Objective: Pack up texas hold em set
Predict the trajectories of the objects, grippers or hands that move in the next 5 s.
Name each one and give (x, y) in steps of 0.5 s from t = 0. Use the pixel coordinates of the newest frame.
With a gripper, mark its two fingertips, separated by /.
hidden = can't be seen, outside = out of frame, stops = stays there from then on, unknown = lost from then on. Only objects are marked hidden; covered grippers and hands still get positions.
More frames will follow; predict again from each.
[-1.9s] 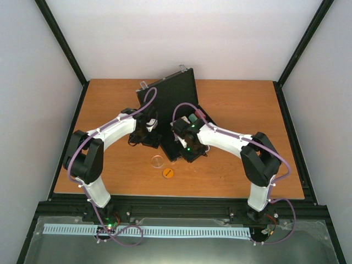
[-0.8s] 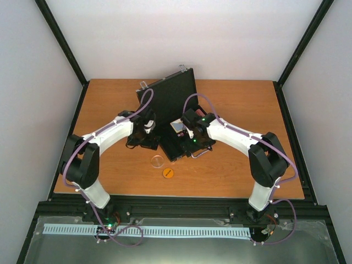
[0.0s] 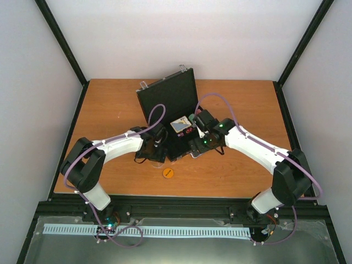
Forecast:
clear round dealer button: (157, 161) (157, 161) hidden hidden hidden (180, 137) (189, 134) (192, 137) (191, 140) stops
robot's left gripper: (145, 156)/(163, 159) (148, 158)/(165, 161) (153, 160)/(170, 164) (155, 161)/(168, 163) (147, 161)/(159, 164) (162, 143)/(175, 146) (187, 128)/(199, 133) (188, 134)/(199, 139) (185, 136)/(199, 142) (186, 128)/(203, 135) (153, 141)/(173, 146)
robot's right gripper: (193, 150)/(212, 142) (195, 152)/(214, 144) (196, 154)/(215, 146) (196, 153)/(215, 146) (197, 154)/(216, 146) (208, 137)/(229, 134) (217, 130)/(238, 130) (220, 133)/(241, 135) (219, 134)/(239, 135) (218, 135)/(238, 136) (209, 135)/(228, 134)

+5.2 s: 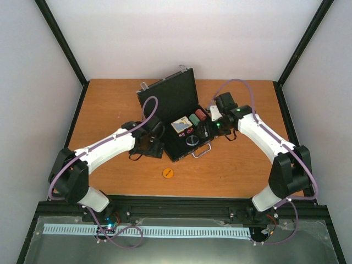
robot's left gripper: (139, 151)/(160, 154) (129, 164)/(150, 165) (129, 163)/(149, 163) (129, 162)/(149, 162) (125, 157)/(145, 155) (117, 156)/(136, 149) stops
robot's right gripper: (197, 134)/(215, 132) (178, 138)/(194, 137) (176, 142)/(192, 142) (179, 142)/(196, 141) (177, 145)/(195, 139) (166, 170)/(181, 157) (163, 181)/(178, 168) (162, 182)/(177, 168) (163, 180)/(174, 169) (164, 179)/(171, 172) (162, 173)/(168, 166)

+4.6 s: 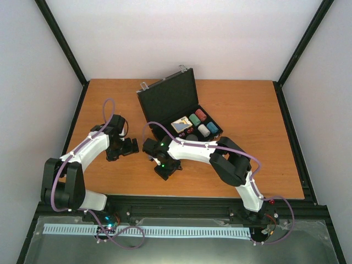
orange blind button: hidden (173, 153) (182, 144) (191, 137) hidden hidden (193, 139) stops
robot's right gripper: (164, 178)/(171, 171) (161, 168)/(168, 161) (180, 139)/(188, 134) (185, 138)/(194, 133) (182, 142)/(195, 134) (168, 174)/(179, 163) (161, 184)/(173, 172) (160, 182)/(171, 170) (164, 178)/(171, 170) (165, 176)/(170, 171) (161, 177)/(171, 165)

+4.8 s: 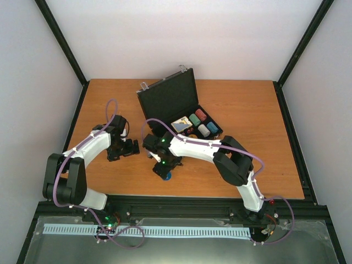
blue blind button: (166, 175) (166, 175) (166, 175) (167, 175) (167, 175) (171, 173) (172, 163) (186, 142) (192, 136) (192, 140) (192, 140)
robot's right gripper: (162, 177)/(173, 165) (161, 179)/(172, 167) (161, 179)/(170, 168) (160, 181)/(170, 170) (163, 178)/(169, 171) (166, 176)/(172, 169) (168, 165)/(174, 158) (182, 140)/(190, 135) (187, 137)/(194, 133) (186, 139)/(198, 132) (177, 137)/(193, 129)

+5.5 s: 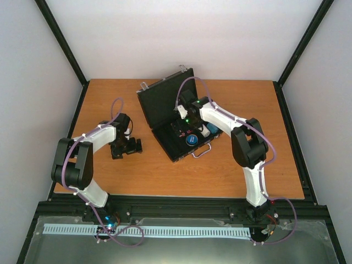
black poker case: (179, 115) (179, 115) (179, 115) (179, 115) (179, 115) (179, 115) (179, 115) (179, 115) (181, 116) (183, 119) (187, 129)
robot's left gripper: (123, 157)/(141, 152) (123, 155)/(141, 150) (123, 155)/(141, 150) (123, 154)/(142, 150) (123, 153)/(142, 149) (124, 150)/(142, 145) (116, 125)/(132, 116) (135, 114)/(141, 108) (148, 109)/(150, 107) (151, 104)/(153, 101) (164, 119)/(167, 116)
robot's right gripper: (175, 134)/(189, 128) (173, 138)/(188, 133) (173, 138)/(187, 133) (174, 136)/(189, 131) (176, 133)/(191, 128) (177, 132)/(191, 128) (192, 119)/(208, 116) (202, 118)/(219, 117) (209, 120)/(227, 121) (231, 105)/(251, 110) (228, 110)/(248, 115)

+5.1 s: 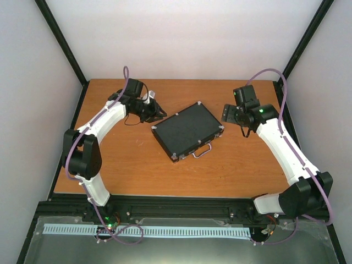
robot's left gripper: (163, 118)/(167, 115) (170, 124)/(170, 124) (173, 136)/(173, 136) (171, 138)/(171, 138) (170, 138)/(170, 138) (169, 140)/(169, 140) (168, 140)/(168, 140) (170, 135)/(170, 135) stops
robot's right gripper: (226, 114)/(245, 119) (201, 152)/(215, 153) (191, 155)/(197, 156) (189, 156)/(194, 158) (185, 156)/(189, 158) (182, 159)/(186, 161) (192, 167)/(195, 169) (192, 154)/(196, 157) (185, 153)/(188, 156) (185, 155)/(189, 157) (184, 157)/(185, 158)

